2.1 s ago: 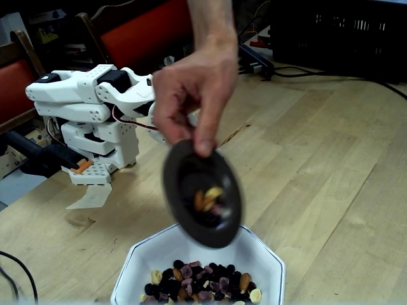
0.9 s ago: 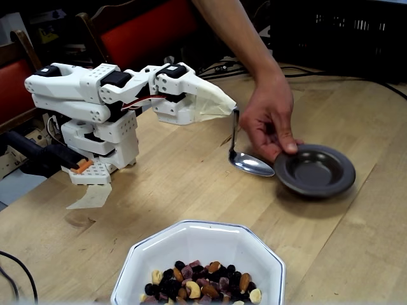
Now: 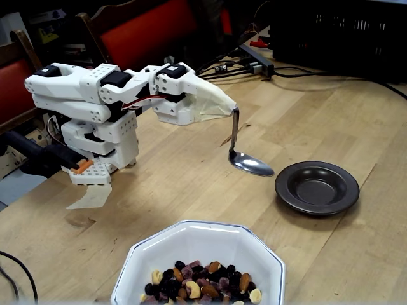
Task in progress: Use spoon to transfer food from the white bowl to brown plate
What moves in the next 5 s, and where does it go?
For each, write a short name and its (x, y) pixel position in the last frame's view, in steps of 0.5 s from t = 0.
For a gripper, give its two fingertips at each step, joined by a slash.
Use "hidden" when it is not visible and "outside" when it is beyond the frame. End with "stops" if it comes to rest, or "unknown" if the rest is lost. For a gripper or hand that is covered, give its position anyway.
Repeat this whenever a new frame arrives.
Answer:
bent metal spoon: (246, 156) (246, 156) (246, 156) (252, 161) (259, 161) (243, 185) (220, 216) (198, 246) (193, 252) (192, 256) (191, 261)
gripper: (231, 112)/(231, 112) (231, 112)/(231, 112) (231, 112)/(231, 112) (239, 118)/(239, 118) (252, 102)/(252, 102) (238, 110)/(238, 110) (196, 163)/(196, 163) (197, 187)/(197, 187) (200, 205)/(200, 205) (197, 215)/(197, 215) (195, 220)/(195, 220)

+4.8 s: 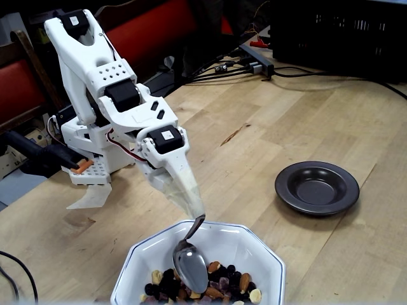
bent metal spoon: (191, 261) (191, 261) (192, 264) (192, 267) (194, 270) (206, 270) (218, 268) (229, 266) (248, 263) (246, 269) (245, 273)
dark raisin: hidden hidden hidden hidden hidden hidden (236, 290) (246, 289) (268, 288) (266, 293) (265, 296)
brown almond: (245, 283) (245, 283) (245, 283) (245, 283) (245, 283) (247, 282) (249, 280) (255, 276) (305, 293) (390, 286) (402, 284)
purple dried fruit cube: (224, 283) (224, 283) (224, 283) (224, 283) (224, 283) hidden hidden hidden (284, 274) stops
gripper: (195, 220)/(195, 220) (195, 220)/(195, 220) (195, 227)/(195, 227) (195, 230)/(195, 230) (214, 235)/(214, 235) (231, 224)/(231, 224) (253, 218)/(253, 218) (255, 217)/(255, 217) (270, 196)/(270, 196) (266, 212)/(266, 212) (255, 220)/(255, 220)

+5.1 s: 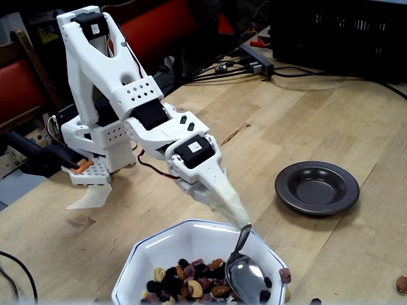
bent metal spoon: (245, 273) (245, 275) (249, 266) (251, 239) (245, 205) (233, 172) (247, 148) (286, 119) (292, 118) (298, 117) (300, 118)
dark raisin: (265, 296) (263, 299) (268, 291) (274, 264) (266, 228) (244, 191) (255, 165) (294, 133) (300, 130) (306, 128) (307, 128)
gripper: (254, 220)/(254, 220) (243, 227)/(243, 227) (243, 222)/(243, 222) (240, 189)/(240, 189) (230, 139)/(230, 139) (212, 112)/(212, 112) (223, 91)/(223, 91) (260, 67)/(260, 67) (275, 78)/(275, 78) (281, 70)/(281, 70) (282, 69)/(282, 69)

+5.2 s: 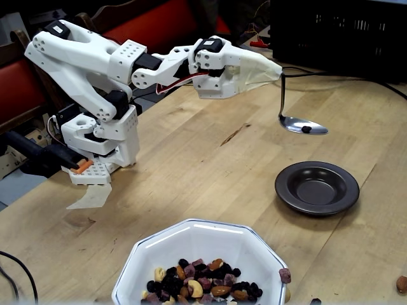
bent metal spoon: (299, 119) (303, 111) (301, 130) (298, 144) (293, 161) (291, 167) stops
dark raisin: (306, 130) (308, 120) (306, 139) (302, 153) (298, 170) (300, 176) (300, 177) (301, 179) (301, 179) (301, 179) (303, 176)
gripper: (282, 68)/(282, 68) (285, 60)/(285, 60) (290, 81)/(290, 81) (292, 95)/(292, 95) (292, 116)/(292, 116) (292, 120)/(292, 120) stops

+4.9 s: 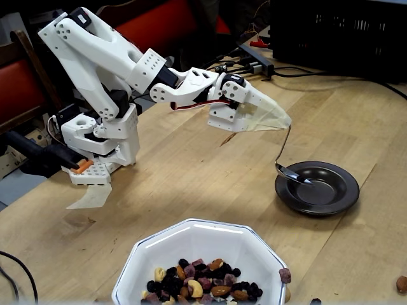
bent metal spoon: (291, 168) (301, 156) (301, 157) (304, 144) (305, 141) (305, 141) (304, 144) (304, 148) (303, 152) (302, 156) (300, 162)
dark raisin: (301, 179) (312, 166) (314, 167) (314, 180) (303, 197) stops
gripper: (292, 121)/(292, 121) (299, 108)/(299, 108) (299, 108)/(299, 108) (300, 95)/(300, 95) (300, 94)/(300, 94) (300, 94)/(300, 94) (300, 95)/(300, 95) (300, 100)/(300, 100) (300, 100)/(300, 100) (299, 107)/(299, 107) (298, 112)/(298, 112)

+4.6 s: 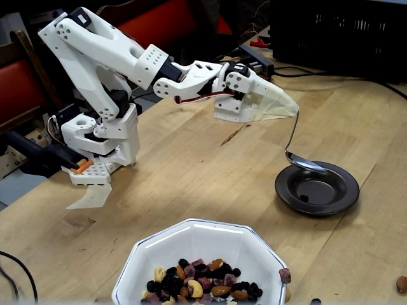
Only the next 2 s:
bent metal spoon: (301, 157) (300, 163) (293, 167) (281, 172) (270, 180)
gripper: (298, 111)/(298, 111) (298, 113)/(298, 113) (293, 125)/(293, 125) (279, 129)/(279, 129) (267, 133)/(267, 133)

